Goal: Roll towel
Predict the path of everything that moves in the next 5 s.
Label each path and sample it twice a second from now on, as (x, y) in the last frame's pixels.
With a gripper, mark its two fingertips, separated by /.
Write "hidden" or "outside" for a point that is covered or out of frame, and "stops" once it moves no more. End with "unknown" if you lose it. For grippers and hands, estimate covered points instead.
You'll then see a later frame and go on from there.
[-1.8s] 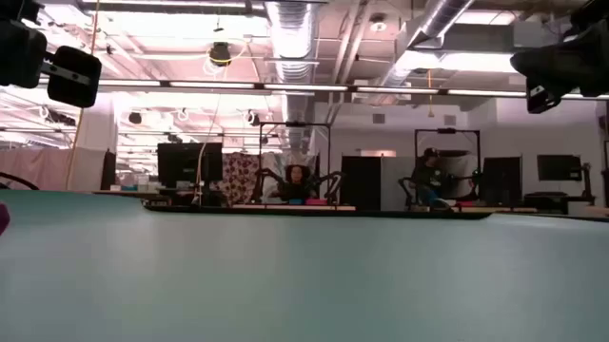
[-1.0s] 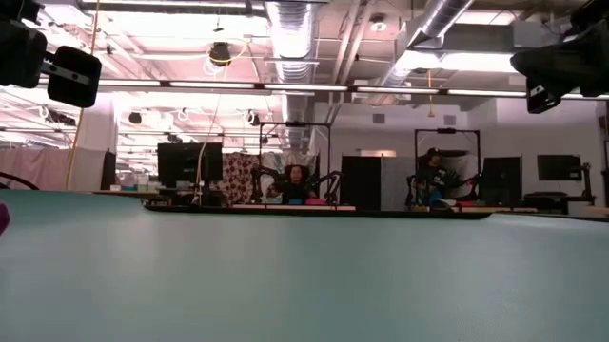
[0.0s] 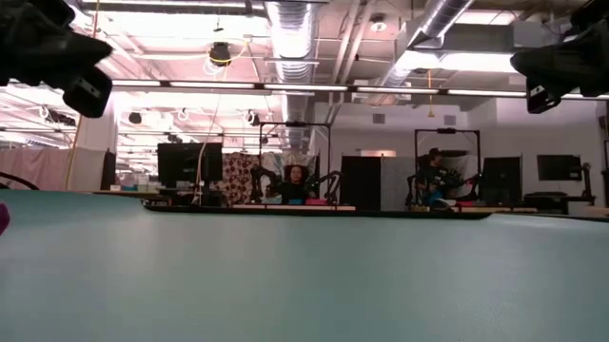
magenta towel: (3, 218) (3, 218) (3, 218) (3, 218) (3, 218) (3, 218) (3, 218) (3, 218) hidden hidden (295, 144)
left gripper: (111, 48)/(105, 48) (118, 17)/(112, 17) (122, 0)/(116, 0) outside outside outside outside outside outside outside outside
right gripper: (510, 60)/(513, 65) (507, 35)/(510, 40) (505, 22)/(508, 27) outside outside (10, 32)/(17, 40) outside outside outside outside outside

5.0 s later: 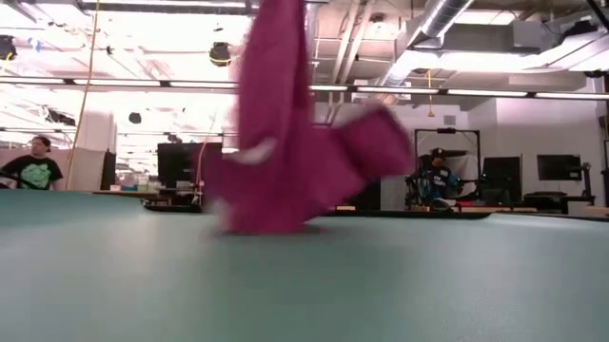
magenta towel: (295, 144) (301, 134) (321, 128) (346, 129) (346, 131) (345, 131) (348, 131) (356, 133) (274, 123) (223, 118) (309, 140)
left gripper: outside outside (262, 44)/(265, 38) (332, 87)/(334, 74) (346, 107)/(344, 87) (347, 120)/(343, 98) (343, 133)/(340, 117) (312, 94)/(317, 89) outside outside outside

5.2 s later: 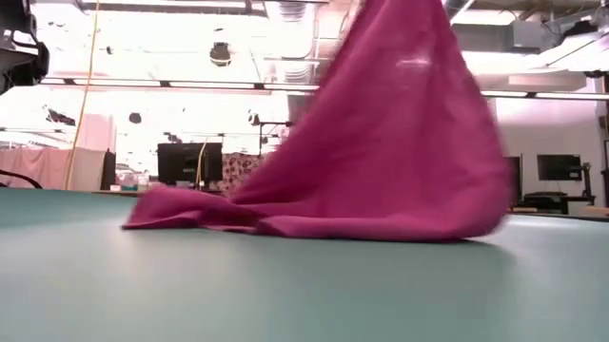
magenta towel: (381, 157) (433, 167) (464, 189) (479, 205) (484, 216) (492, 211) (492, 200) (480, 187) (469, 174) (449, 161) (431, 152)
left gripper: outside outside (249, 43)/(253, 38) (277, 96)/(287, 90) (324, 185)/(343, 176) (332, 208)/(346, 202) (335, 195)/(339, 192) (320, 161)/(325, 158) (305, 128)/(310, 124) (264, 87)/(269, 82) (208, 63)/(214, 58)

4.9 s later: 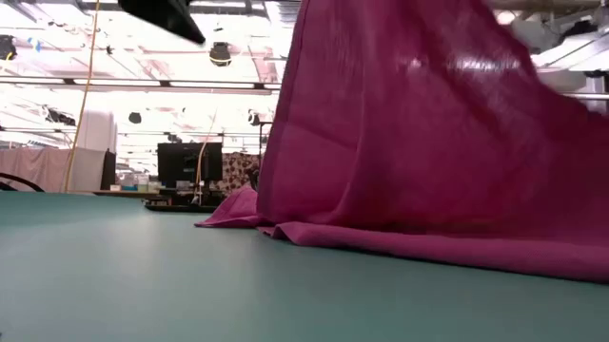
magenta towel: (425, 150) (454, 160) (470, 166) (469, 165) (467, 164) (467, 164) (469, 164) (467, 163) (452, 159) (437, 155) (414, 150)
left gripper: (201, 44)/(205, 40) (235, 139)/(254, 128) (259, 199)/(288, 182) (269, 206)/(298, 185) (279, 213)/(309, 188) (292, 207)/(322, 180) (298, 211)/(329, 180) (298, 196)/(327, 166) (278, 157)/(298, 137) (258, 118)/(268, 108) (212, 67)/(217, 63)

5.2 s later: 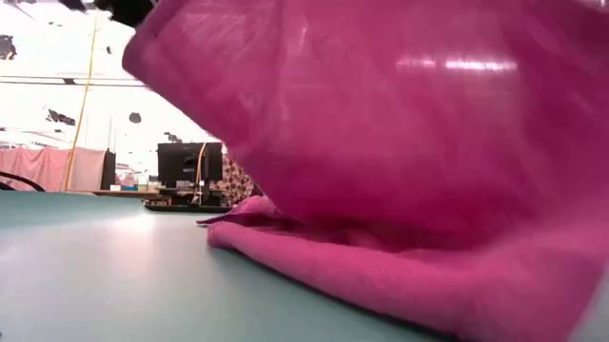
magenta towel: (400, 148) (331, 135) (278, 125) (293, 105) (299, 108) (307, 126) (316, 147) (295, 123) (303, 117) (307, 126) (288, 144)
left gripper: (179, 40)/(184, 36) (152, 10)/(158, 7) outside outside outside outside (178, 54)/(183, 53) (130, 29)/(136, 28) outside outside outside

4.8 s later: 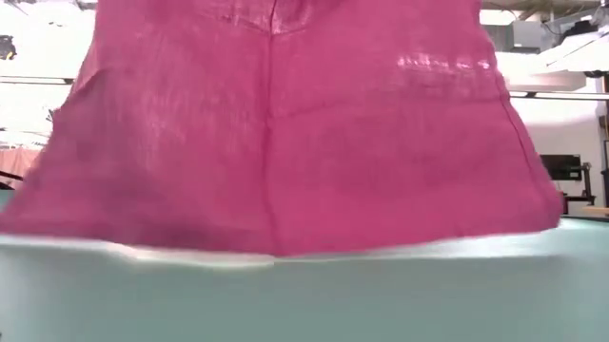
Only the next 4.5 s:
magenta towel: (285, 135) (291, 157) (299, 177) (301, 179) (300, 181) (288, 175) (288, 177) (291, 183) (295, 189) (300, 196)
left gripper: outside (168, 63)/(174, 62) (172, 99)/(178, 98) (162, 99)/(168, 98) (135, 108)/(141, 107) (105, 107)/(112, 105) (93, 113)/(100, 111) (85, 122)/(92, 120) (83, 126)/(90, 124) (88, 122)/(96, 120)
right gripper: outside (402, 53)/(409, 54) (408, 86)/(415, 87) (413, 82)/(420, 83) (421, 72)/(428, 74) (428, 89)/(436, 91) (437, 95)/(446, 97) (448, 95)/(456, 97) (458, 102)/(467, 104) (469, 119)/(479, 121)

